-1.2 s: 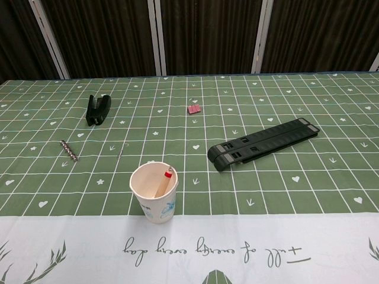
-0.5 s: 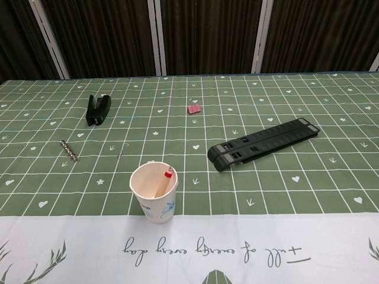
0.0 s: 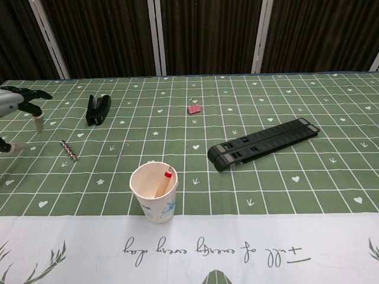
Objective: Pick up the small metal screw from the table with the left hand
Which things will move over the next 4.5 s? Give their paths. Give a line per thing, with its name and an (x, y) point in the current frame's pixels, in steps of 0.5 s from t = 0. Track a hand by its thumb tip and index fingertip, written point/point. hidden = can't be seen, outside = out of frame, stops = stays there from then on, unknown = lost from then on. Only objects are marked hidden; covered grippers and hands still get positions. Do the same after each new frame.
small metal screw: (69, 151) (69, 151) (69, 151) (69, 150) (67, 150) (67, 151) (67, 147) (77, 134) (87, 131) (107, 135)
left robot hand: (28, 146)/(40, 132) (54, 155)/(67, 147) (72, 159)/(77, 154) (71, 160)/(77, 155) (74, 160)/(77, 156) (74, 161)/(77, 156) (75, 153)/(78, 148) (82, 130)/(81, 126) (91, 124)/(88, 121) (111, 130)/(110, 125)

